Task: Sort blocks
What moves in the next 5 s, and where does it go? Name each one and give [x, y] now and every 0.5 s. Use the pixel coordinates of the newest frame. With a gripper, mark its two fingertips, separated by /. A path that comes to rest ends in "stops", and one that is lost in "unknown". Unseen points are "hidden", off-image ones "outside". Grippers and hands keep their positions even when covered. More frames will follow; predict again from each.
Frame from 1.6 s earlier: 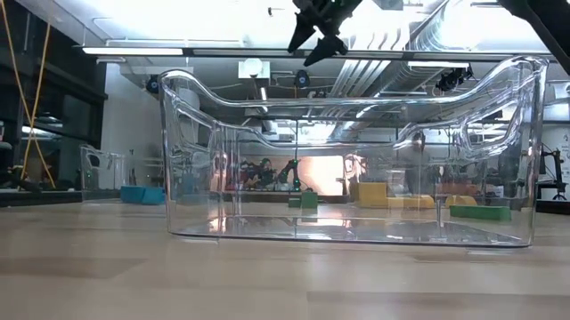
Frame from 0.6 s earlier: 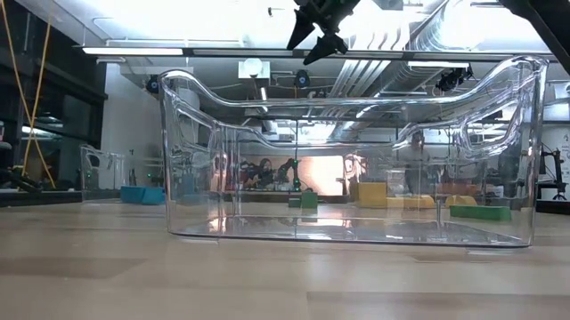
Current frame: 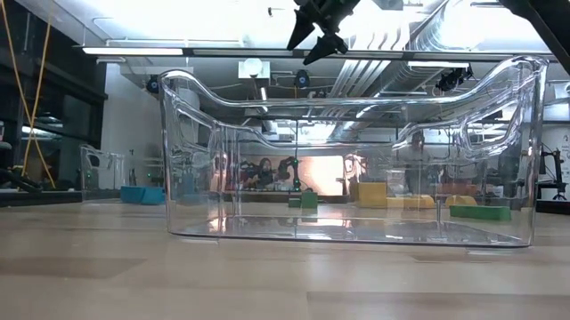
green cylinder: hidden hidden hidden [298, 116] [303, 191] [291, 211] stops
green rectangular block: [480, 212] [480, 212] [480, 212] [480, 212] [480, 212] [480, 212] [480, 212] [480, 212] [481, 212] [472, 187] [415, 101]
robot's left gripper: outside outside [144, 61]/[141, 53] [306, 69]/[303, 52] [292, 66]/[285, 42] [246, 20]/outside [236, 33]/[236, 10] [237, 31]/[237, 7] [237, 32]/[237, 8] [239, 19]/outside [238, 12]/outside
robot's right gripper: [288, 48]/[303, 63] [292, 37]/[306, 53] outside outside outside/[413, 10] [461, 81]/[478, 90] [478, 115]/[509, 128] [448, 162]/[477, 173] [469, 210]/[494, 212] [501, 210]/[507, 207] [399, 71]/[403, 87]

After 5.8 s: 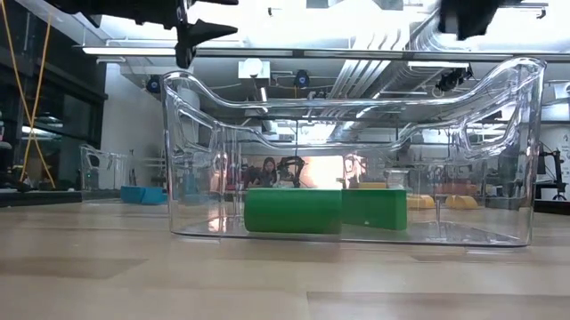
clear plastic bin: [352, 164] [352, 164] [352, 164] [352, 164] [352, 164] [229, 164] stops
green cylinder: [293, 211] [293, 211] [293, 211] [293, 211] [293, 211] [222, 208] [220, 208] stops
green rectangular block: [371, 208] [371, 208] [371, 208] [371, 208] [371, 208] [310, 205] [297, 215] [283, 217] stops
green triangular block: hidden hidden hidden hidden hidden [417, 44] hidden [320, 192] stops
robot's left gripper: [236, 28]/[237, 4] [235, 34]/[236, 10] [235, 34]/[236, 10] [234, 35]/[235, 12] [234, 36]/[235, 13] [234, 36]/[235, 13] [234, 35]/[235, 12] [215, 24]/outside [209, 30]/[208, 4] [215, 24]/outside [215, 25]/outside
robot's right gripper: outside/[456, 42] outside outside outside outside [404, 38]/[394, 51] [320, 3]/[312, 24] [324, 43]/[318, 52] [459, 77]/[457, 78] outside outside

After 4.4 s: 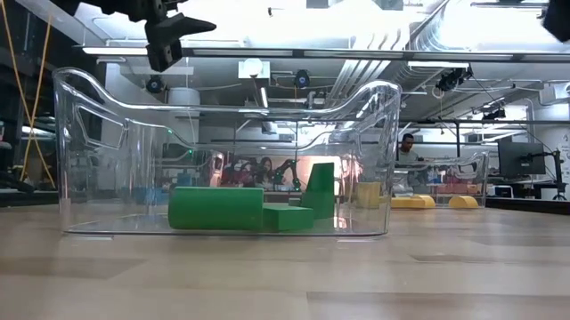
green oblong block: hidden hidden hidden hidden [324, 30] [289, 183] [281, 198] [278, 204] stops
green cube: hidden hidden hidden hidden hidden hidden hidden hidden hidden [314, 165] [305, 89]
robot's left gripper: [214, 24]/outside [215, 25]/outside [215, 24]/outside [216, 26]/[215, 0] [218, 29]/[218, 4] [218, 29]/[218, 4] [219, 30]/[219, 5] [219, 34]/[221, 10] [221, 38]/[223, 15] [221, 38]/[222, 15] [217, 41]/[219, 18]
robot's right gripper: outside outside outside outside outside/[357, 12] [318, 12]/[314, 52] [286, 119]/[297, 129] [305, 186]/[308, 186] [310, 211]/[313, 206] [312, 206]/[313, 203] [295, 97]/[295, 104]

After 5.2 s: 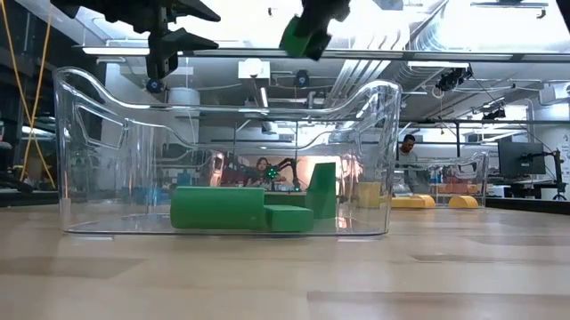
green cylinder: [217, 208] [212, 208] [208, 208] stops
green cube: [298, 37] [317, 108] [335, 179] [343, 207] [343, 207] [343, 207] [343, 207] [343, 207] [346, 207] [353, 208] [353, 208]
thin green bar: hidden hidden hidden hidden hidden hidden [308, 118] [287, 20] hidden [298, 212] [298, 212]
clear bin with yellow blocks: [419, 183] [419, 183] [419, 183] [420, 183] [421, 183] [424, 183] [434, 183] stops
robot's left gripper: [216, 43]/[218, 20] [216, 43]/[218, 20] [217, 43]/[218, 20] [217, 43]/[220, 21] [215, 47]/[218, 25] [213, 50]/[216, 28] [212, 52]/[215, 31] [213, 52]/[215, 31] [217, 36]/[218, 13] outside [154, 1]/[154, 1]
robot's right gripper: [296, 41]/[292, 56] [322, 28]/[302, 54] [281, 100]/[302, 111] [279, 185]/[305, 188] [282, 201]/[308, 204] [302, 213]/[312, 213] [305, 138]/[312, 138] outside/[320, 13] [318, 5]/[308, 35] outside outside

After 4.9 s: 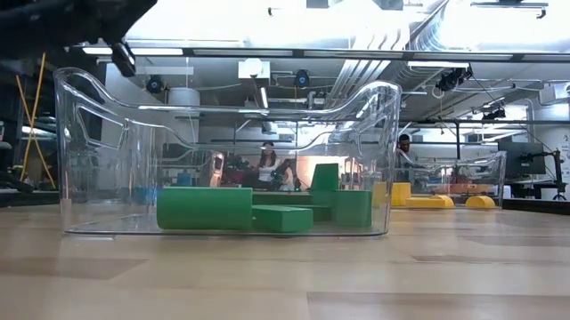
robot's left gripper: outside [155, 21]/[154, 21] [155, 21]/[155, 21] [155, 22]/[155, 22] [155, 25]/[155, 25] [138, 66]/[138, 65] stops
robot's right gripper: outside outside [426, 26]/[426, 26] [440, 48]/[440, 48] [449, 119]/[449, 119] [458, 109]/[457, 110] [464, 58]/[463, 58] [464, 69]/[463, 69] stops

